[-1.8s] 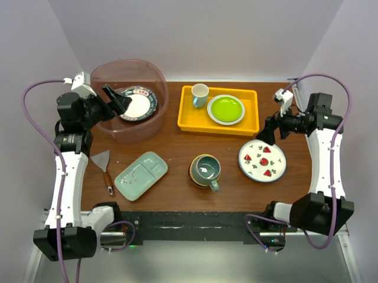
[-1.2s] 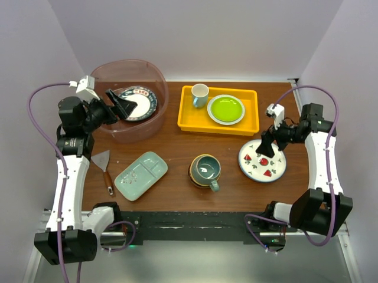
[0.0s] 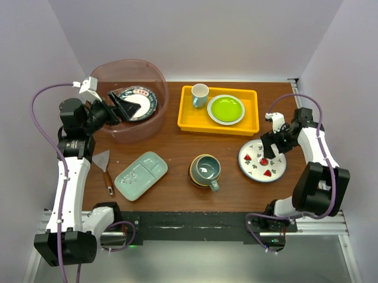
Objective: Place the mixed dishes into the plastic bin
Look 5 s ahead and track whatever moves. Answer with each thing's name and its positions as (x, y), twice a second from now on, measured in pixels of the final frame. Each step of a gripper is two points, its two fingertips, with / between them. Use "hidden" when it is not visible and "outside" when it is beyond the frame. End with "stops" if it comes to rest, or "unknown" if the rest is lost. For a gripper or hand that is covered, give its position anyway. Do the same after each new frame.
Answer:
robot's left gripper: (124, 108)/(139, 105) (124, 108)/(139, 105) (124, 108)/(139, 105) (125, 109)/(139, 106) (125, 109)/(140, 106) (126, 109)/(140, 107) (127, 108)/(141, 106) (128, 108)/(142, 106) (129, 108)/(142, 106) (134, 108)/(146, 107) (143, 110)/(155, 110)
robot's right gripper: (265, 157)/(280, 148) (267, 156)/(283, 153) (269, 156)/(280, 155) (271, 155)/(281, 154) (274, 154)/(280, 153) (276, 153)/(276, 153) (276, 153)/(276, 153) (278, 150)/(278, 150) (282, 151)/(282, 151) (282, 153)/(282, 153) (277, 156)/(277, 156)

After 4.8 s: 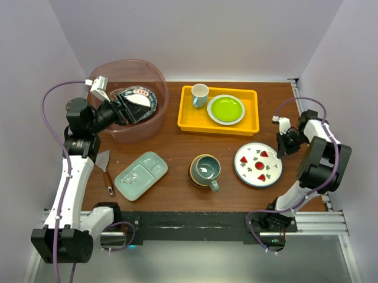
white watermelon-pattern plate with blue rim: (258, 165) (257, 166) (260, 160) (261, 156) (260, 154) (259, 153) (259, 152) (259, 151) (258, 153) (259, 154) (255, 145)
robot's left gripper: (138, 108)/(150, 108) (147, 111)/(159, 111) (155, 112)/(166, 113) (179, 117)/(191, 120) (200, 127)/(212, 132) (208, 128)/(221, 135) (222, 128)/(234, 138) (232, 128)/(243, 139) (238, 130)/(246, 142) (246, 142)/(247, 143) (245, 135)/(245, 136)
robot's right gripper: (278, 157)/(278, 157) (277, 154)/(277, 154) (280, 145)/(280, 145) (278, 138)/(278, 138) (276, 137)/(276, 136) (274, 135)/(274, 135) (272, 134)/(272, 134) (270, 133)/(271, 133) (268, 136)/(268, 136) (267, 135)/(267, 135) (267, 123)/(272, 118)

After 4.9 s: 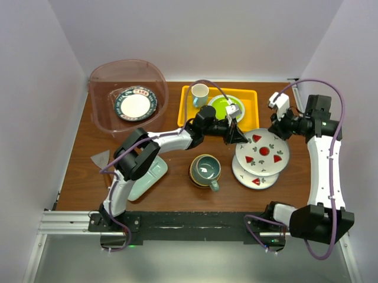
white watermelon-pattern plate with blue rim: (262, 152) (233, 122) (205, 111) (193, 108) (186, 105) (180, 102) (173, 97) (164, 90) (155, 80) (148, 74) (145, 74)
robot's left gripper: (247, 139)/(247, 139) (212, 116)/(213, 116) (179, 111)/(180, 111) (169, 108)/(169, 109) (165, 109)/(165, 109) (159, 106)/(160, 106) (151, 102)/(152, 102) (143, 96)/(144, 96) (135, 89)/(136, 88) (129, 85)/(130, 85) (127, 85)/(128, 84)
robot's right gripper: (268, 129)/(269, 128) (260, 108)/(276, 93) (256, 111)/(271, 99) (254, 115)/(268, 103) (254, 115)/(268, 104) (254, 116)/(267, 105) stops

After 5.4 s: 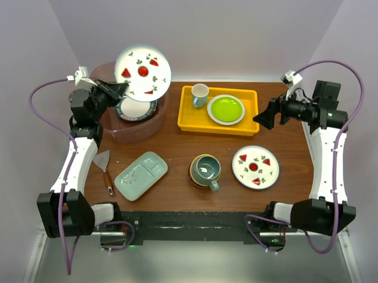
white watermelon-pattern plate with blue rim: (143, 73) (140, 72) (139, 72) (138, 71) (135, 74) (131, 81) (132, 92) (134, 95) (134, 101) (134, 103) (134, 105)
robot's left gripper: (125, 84)/(126, 84) (123, 84)/(124, 83) (123, 84)/(123, 83) (122, 83)/(122, 83) (120, 86)/(120, 85) (118, 89)/(118, 89) (121, 101)/(121, 100) (122, 103)/(122, 102) (122, 109)/(124, 105) (121, 117)/(128, 103) (117, 113)/(125, 95)

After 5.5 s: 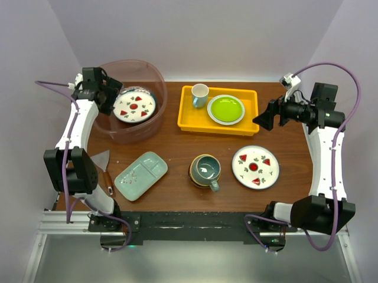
robot's left gripper: (113, 107)/(122, 88) (107, 101)/(117, 82) (103, 93)/(117, 77) (109, 91)/(126, 81) (115, 91)/(132, 85) (120, 93)/(135, 90) (122, 95)/(137, 92) (123, 93)/(138, 92) (125, 93)/(139, 92) (127, 94)/(141, 94) (131, 95)/(143, 95)
robot's right gripper: (253, 120)/(267, 110) (253, 120)/(267, 110) (253, 120)/(267, 110) (254, 121)/(267, 111) (255, 123)/(268, 112) (255, 129)/(269, 118) (255, 136)/(268, 126) (259, 140)/(272, 133) (264, 149)/(277, 145) (265, 159)/(276, 155) (269, 159)/(274, 157)

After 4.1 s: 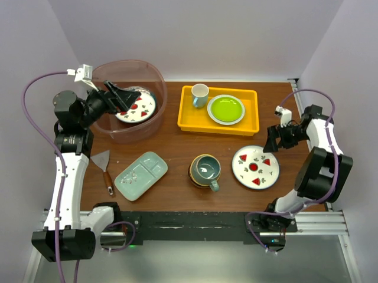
white watermelon-pattern plate: (256, 167) (256, 167) (255, 167) (254, 167) (256, 165) (258, 165) (260, 163) (257, 161) (255, 157) stops
robot's left gripper: (125, 93)/(139, 92) (128, 94)/(141, 94) (132, 95)/(143, 95) (147, 99)/(156, 101) (159, 106)/(168, 108) (167, 110)/(176, 113) (173, 114)/(183, 117) (178, 115)/(190, 120) (182, 118)/(194, 123) (187, 120)/(199, 127) (191, 121)/(204, 129)
robot's right gripper: (264, 151)/(277, 147) (265, 159)/(276, 156) (269, 158)/(273, 157) (269, 161)/(269, 161) (273, 154)/(273, 153) (275, 151)/(275, 151) (277, 148)/(277, 148) (272, 145)/(273, 145) (269, 141)/(270, 141) stops

